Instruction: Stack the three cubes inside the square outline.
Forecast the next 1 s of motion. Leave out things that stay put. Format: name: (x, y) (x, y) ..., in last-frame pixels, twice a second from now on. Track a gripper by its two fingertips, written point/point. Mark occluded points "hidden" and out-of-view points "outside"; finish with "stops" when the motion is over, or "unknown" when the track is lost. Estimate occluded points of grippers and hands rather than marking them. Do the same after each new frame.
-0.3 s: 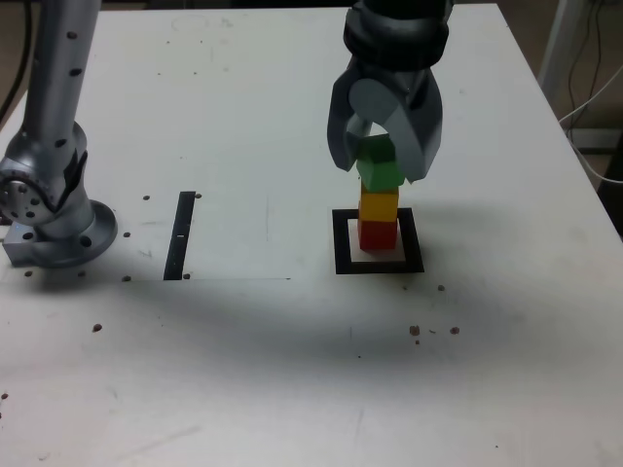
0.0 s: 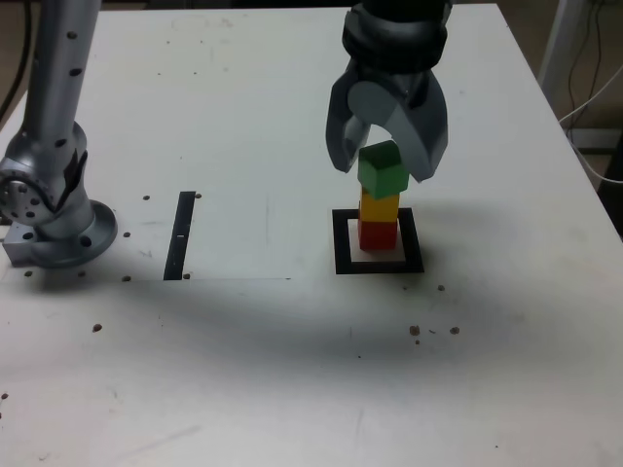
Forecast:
gripper: (444, 191)/(357, 158) (432, 172)/(343, 143) (385, 128)/(291, 104)

